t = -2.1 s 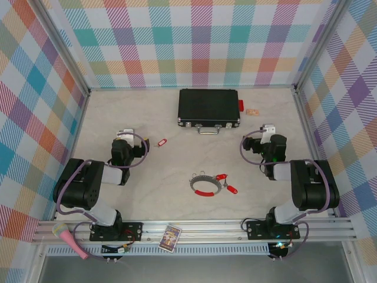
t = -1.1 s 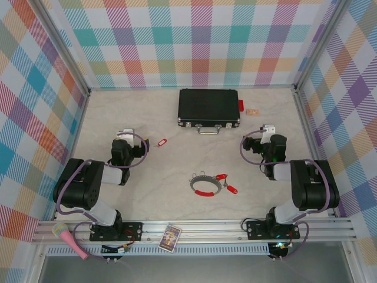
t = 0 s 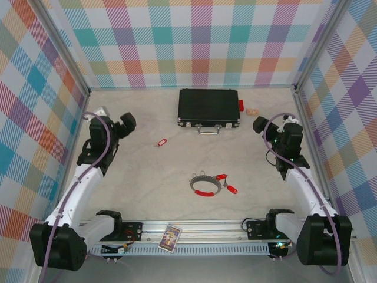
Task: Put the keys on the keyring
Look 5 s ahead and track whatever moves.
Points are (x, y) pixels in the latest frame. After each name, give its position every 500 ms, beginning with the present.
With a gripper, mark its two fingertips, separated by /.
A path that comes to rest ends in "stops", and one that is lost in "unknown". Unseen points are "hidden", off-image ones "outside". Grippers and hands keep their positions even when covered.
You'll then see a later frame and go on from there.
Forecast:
robot's left gripper: (110, 127)/(128, 117) (149, 154)/(165, 151) (182, 171)/(193, 176) (201, 170)/(211, 177) (201, 171)/(212, 181) (202, 170)/(213, 180) (198, 167)/(208, 176) (206, 171)/(211, 174) (206, 170)/(211, 173) (208, 173)/(211, 175) (210, 174)/(210, 174)
robot's right gripper: (259, 119)/(275, 129) (235, 133)/(249, 138) (232, 142)/(247, 147) stops

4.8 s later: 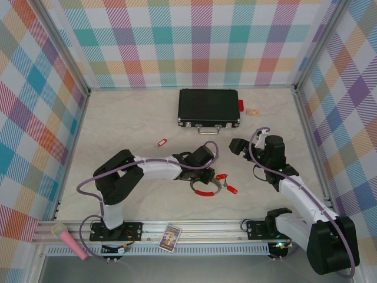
large metal keyring with red grip and red-tagged keys: (209, 185) (210, 180) (207, 162) (205, 156) (204, 152) (201, 148) (197, 143) (196, 133) (200, 137) (199, 139) (199, 148)
robot's left gripper: (209, 174)/(211, 175) (208, 168)/(208, 168) (204, 155)/(204, 155) (201, 154)/(201, 154) (200, 143)/(200, 143) (201, 143)/(201, 143) (194, 133)/(194, 133) (191, 127)/(191, 127) (190, 126)/(190, 126) (191, 131)/(191, 131) (194, 138)/(194, 138)
robot's right gripper: (231, 142)/(245, 147) (230, 142)/(243, 147) (228, 142)/(240, 144) (219, 150)/(226, 149) (210, 155)/(214, 153) (210, 147)/(214, 143) (220, 145)/(226, 141) (222, 147)/(229, 142) (222, 148)/(228, 143) (220, 150)/(227, 145) (211, 142)/(214, 138)

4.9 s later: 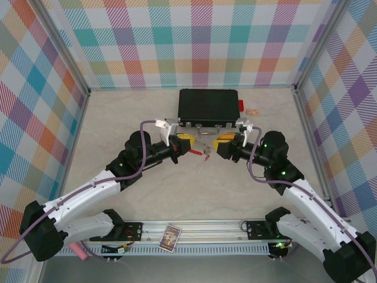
large metal keyring with red grip and red-tagged keys: (199, 147) (199, 150) (202, 162) (205, 172) (205, 172) (205, 172) (205, 172) (205, 172) (205, 172) (205, 173) (205, 168)
robot's left gripper: (193, 138)/(193, 138) (195, 140)/(195, 140) (196, 139)/(196, 139) (187, 148)/(191, 150) (201, 166)/(206, 169) (211, 173)/(215, 180) (211, 173)/(214, 180) (214, 172)/(216, 176) (213, 175)/(215, 179) (214, 175)/(214, 176) (215, 175)/(215, 175)
robot's right gripper: (213, 142)/(217, 138) (204, 142)/(205, 139) (200, 144)/(202, 141) (211, 150)/(219, 146) (229, 152)/(246, 153) (246, 153)/(262, 161) (244, 154)/(259, 161) stops

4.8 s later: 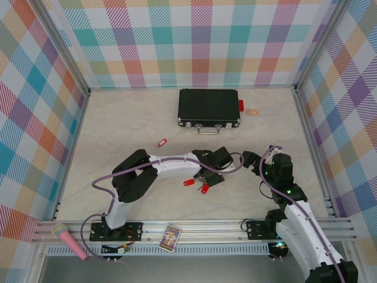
large metal keyring with red grip and red-tagged keys: (205, 173) (205, 161) (205, 149) (206, 143) (209, 138) (204, 138) (195, 134) (190, 133) (191, 137) (195, 141) (195, 141)
robot's left gripper: (215, 175)/(215, 175) (216, 158)/(216, 158) (200, 139)/(200, 139) (201, 131)/(201, 131) (204, 129)/(204, 129) (204, 131)/(204, 131) (188, 120)/(188, 120) (183, 119)/(183, 119) (192, 128)/(192, 128) (195, 131)/(195, 131) (195, 130)/(195, 130)
robot's right gripper: (244, 154)/(259, 162) (240, 151)/(253, 154) (228, 135)/(235, 134) (213, 134)/(215, 132) (204, 145)/(206, 141) (209, 141)/(212, 137) (211, 132)/(226, 127) (218, 123)/(233, 123) (203, 128)/(207, 125) (201, 128)/(203, 125) (199, 130)/(199, 128)

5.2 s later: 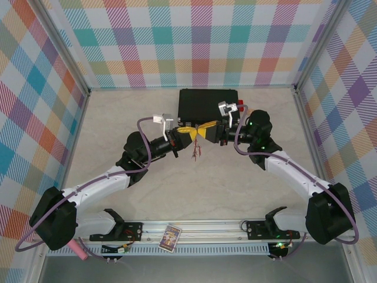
large metal keyring with red grip and red-tagged keys: (196, 140) (195, 140) (195, 140) (197, 140) (198, 139) (199, 140) (197, 139) (196, 160) (202, 169) stops
robot's left gripper: (195, 130)/(195, 130) (196, 130)/(196, 130) (193, 127)/(194, 129) (193, 130)/(194, 132) (188, 125)/(190, 128) (196, 129)/(198, 132) (197, 130)/(197, 130) (194, 130)/(194, 130) (191, 131)/(193, 133) (190, 153)/(196, 155) (206, 167)/(211, 170)
robot's right gripper: (199, 130)/(199, 129) (199, 130)/(199, 130) (200, 131)/(200, 131) (200, 131)/(200, 131) (200, 131)/(200, 131) (200, 131)/(200, 131) (200, 131)/(200, 131) (202, 131)/(202, 131) (204, 135)/(206, 134) (214, 155)/(222, 155) (226, 158)/(239, 160)

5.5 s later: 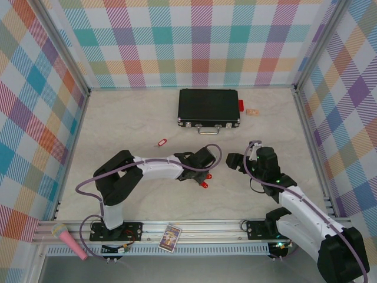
large metal keyring with red grip and red-tagged keys: (200, 170) (195, 169) (194, 169) (194, 169) (194, 169) (203, 163) (209, 154) (204, 140) (198, 133) (195, 137) (190, 140)
robot's left gripper: (199, 169)/(202, 172) (197, 165)/(202, 169) (202, 166)/(206, 172) (201, 169)/(205, 174) (202, 170)/(202, 170) (203, 168)/(203, 168) (204, 148)/(204, 148) (198, 132)/(198, 132) (200, 131)/(200, 132) (190, 128)/(190, 128) (187, 130)/(187, 130)
robot's right gripper: (228, 156)/(242, 159) (229, 159)/(242, 162) (230, 158)/(243, 161) (230, 158)/(243, 161) (230, 158)/(243, 161) (229, 158)/(242, 161) (223, 149)/(232, 148) (208, 145)/(213, 142) (204, 145)/(209, 141) (209, 143)/(216, 139) (209, 144)/(216, 139)

